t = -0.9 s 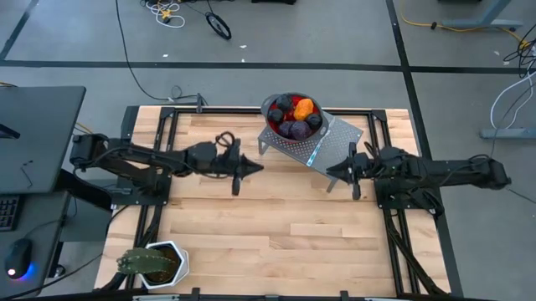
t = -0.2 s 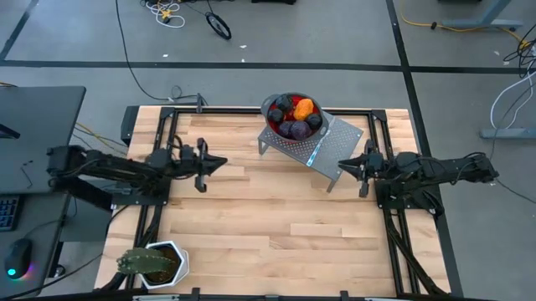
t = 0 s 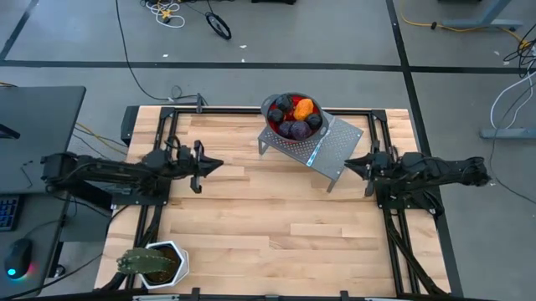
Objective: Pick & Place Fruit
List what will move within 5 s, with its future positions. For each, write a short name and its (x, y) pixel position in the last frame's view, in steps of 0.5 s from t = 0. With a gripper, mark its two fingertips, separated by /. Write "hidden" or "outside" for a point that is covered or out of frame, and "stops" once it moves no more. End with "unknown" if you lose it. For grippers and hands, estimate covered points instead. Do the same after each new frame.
robot's left gripper: (224, 162)/(224, 162) (217, 168)/(217, 168) (212, 168)/(212, 168) (213, 170)/(213, 170) (213, 167)/(213, 168) stops
robot's right gripper: (343, 165)/(344, 162) (342, 164)/(343, 161) (340, 176)/(339, 173) stops

